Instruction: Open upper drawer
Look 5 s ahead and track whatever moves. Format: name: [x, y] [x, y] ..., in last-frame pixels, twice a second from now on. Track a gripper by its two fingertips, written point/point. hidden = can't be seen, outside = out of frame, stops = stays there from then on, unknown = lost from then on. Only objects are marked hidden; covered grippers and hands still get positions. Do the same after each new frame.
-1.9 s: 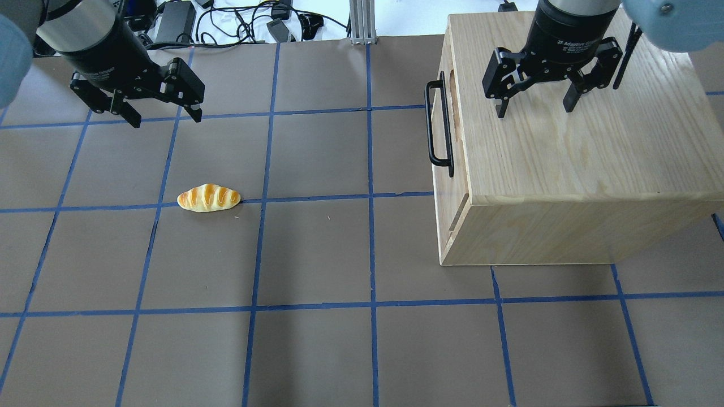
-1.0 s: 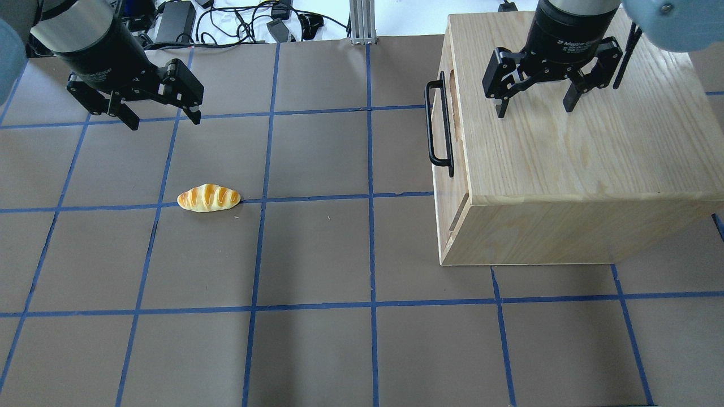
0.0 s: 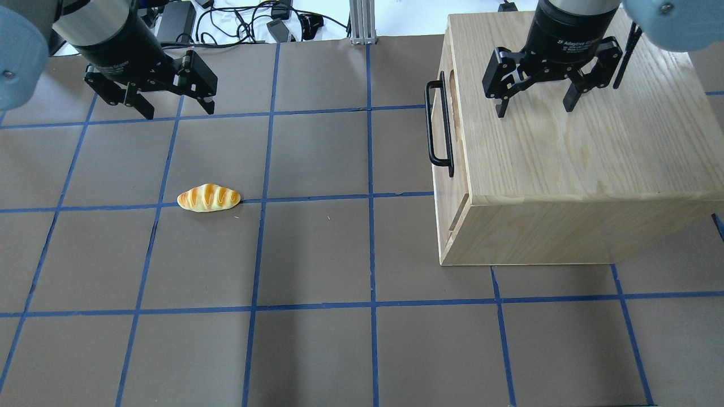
wooden upper drawer with black handle: [559, 130] [559, 130] [559, 130] [559, 130] [559, 130] [559, 130] [559, 130] [558, 130] [553, 130] [547, 130] [539, 130]
robot's left gripper: [155, 114]/[212, 109] [221, 108]/[275, 103] [298, 118]/[349, 110] [348, 129]/[398, 120] [374, 136]/[423, 128] [382, 134]/[430, 126] [384, 137]/[432, 128] [384, 135]/[431, 127] [377, 131]/[424, 125] [372, 128]/[419, 123] [363, 126]/[410, 121]

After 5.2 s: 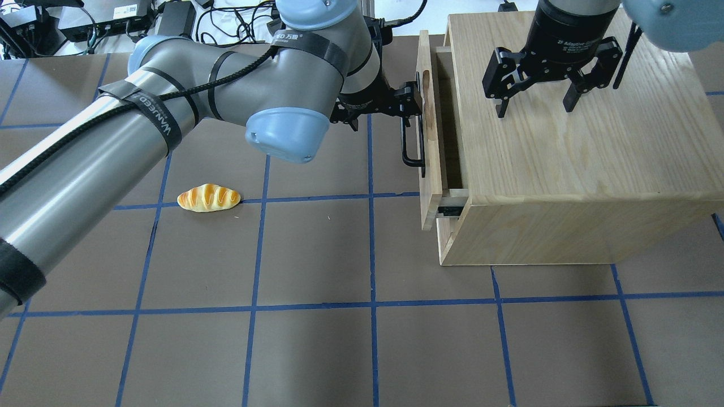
wooden upper drawer with black handle: [533, 130] [526, 130] [516, 131] [508, 131] [500, 131] [493, 131] [479, 131] stops
robot's left gripper: [356, 125]/[404, 121] [349, 124]/[397, 120] [339, 122]/[387, 117] [331, 119]/[379, 115] [324, 119]/[371, 116] [313, 117]/[360, 114] [302, 113]/[349, 111] [294, 109]/[342, 108] [300, 111]/[347, 109] stops

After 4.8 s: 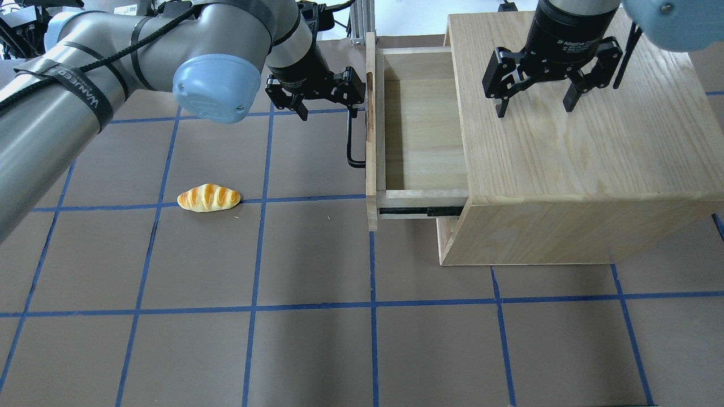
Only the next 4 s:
wooden upper drawer with black handle: [478, 131] [474, 131] [471, 131] [458, 131] stops
robot's left gripper: [305, 115]/[351, 113] [302, 112]/[348, 111] [295, 110]/[341, 110] [287, 109]/[333, 109] [277, 106]/[326, 106] [216, 92]/[269, 88] [148, 96]/[205, 89] [139, 115]/[197, 109] [140, 120]/[198, 114]

